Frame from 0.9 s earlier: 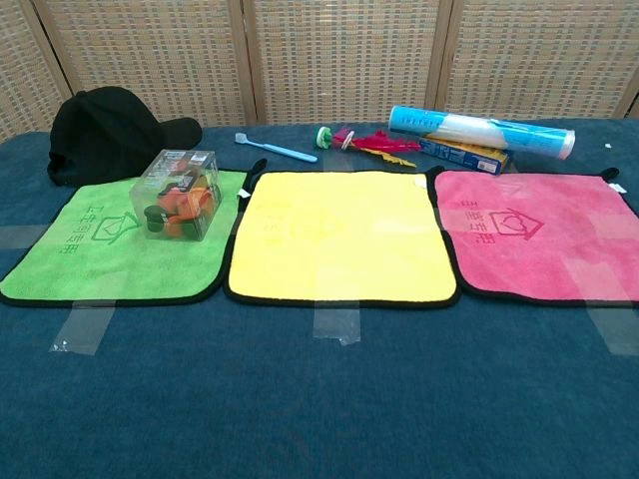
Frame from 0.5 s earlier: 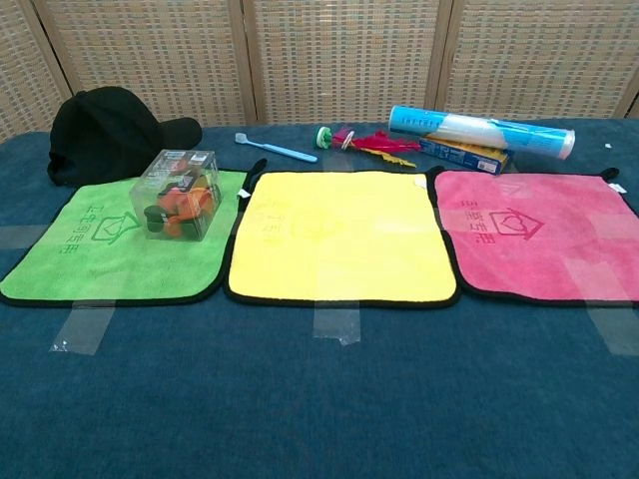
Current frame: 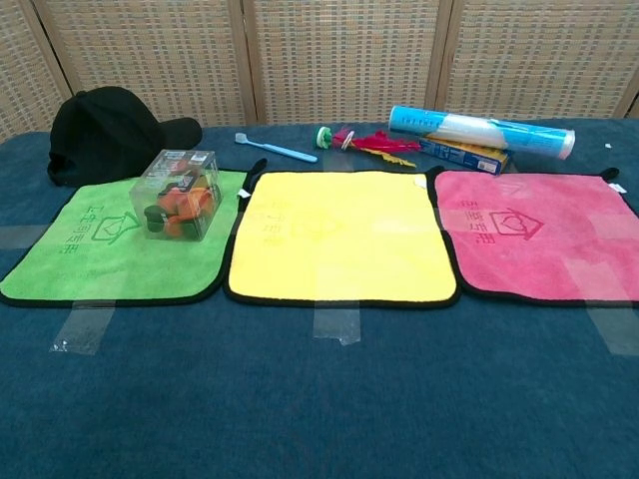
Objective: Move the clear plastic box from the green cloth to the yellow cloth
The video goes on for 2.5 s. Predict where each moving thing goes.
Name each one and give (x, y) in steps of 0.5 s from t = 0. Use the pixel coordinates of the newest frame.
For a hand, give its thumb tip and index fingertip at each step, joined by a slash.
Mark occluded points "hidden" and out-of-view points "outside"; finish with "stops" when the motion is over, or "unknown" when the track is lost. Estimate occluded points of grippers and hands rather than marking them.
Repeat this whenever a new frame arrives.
clear plastic box with toy inside: (177, 195) (177, 195) (177, 195) (219, 202) (283, 211) (332, 219)
black robot hand: outside (52, 127)/(84, 126) (122, 154)/(152, 152) (178, 155)/(204, 152) (246, 157)/(271, 154) (298, 153)/(322, 149)

